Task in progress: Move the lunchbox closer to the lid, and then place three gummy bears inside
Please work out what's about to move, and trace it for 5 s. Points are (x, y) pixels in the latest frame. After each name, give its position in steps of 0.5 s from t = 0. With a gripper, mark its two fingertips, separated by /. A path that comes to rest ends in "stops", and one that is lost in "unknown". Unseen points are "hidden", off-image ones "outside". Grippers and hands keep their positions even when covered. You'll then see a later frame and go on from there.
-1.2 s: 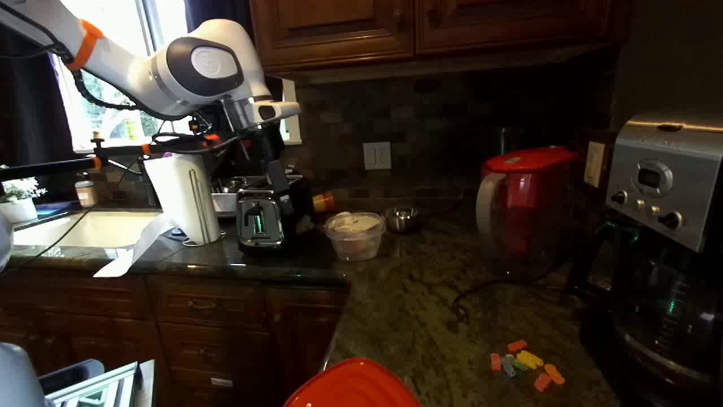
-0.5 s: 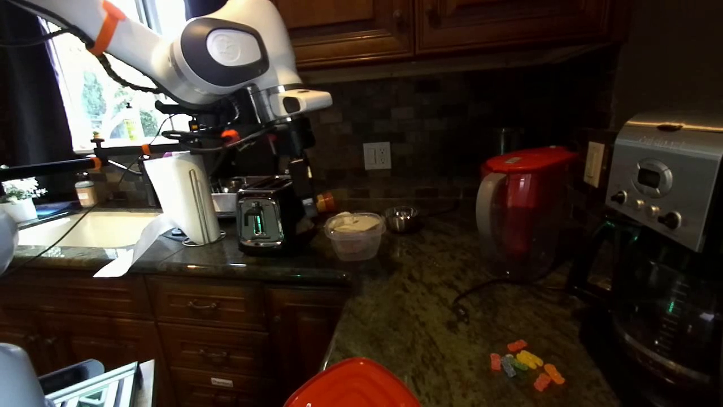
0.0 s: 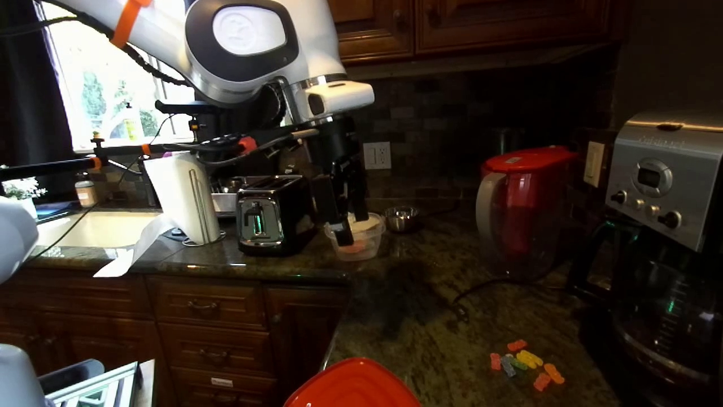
gripper: (349, 244)/(364, 222) (328, 228)/(341, 211) (332, 222)/(332, 208) (350, 241)/(341, 227) (355, 232)/(347, 220) (355, 227)/(349, 215) (356, 227)/(349, 215) (356, 227)/(349, 215) (360, 229)/(353, 216) (365, 245)/(359, 233) (356, 240)/(354, 237)

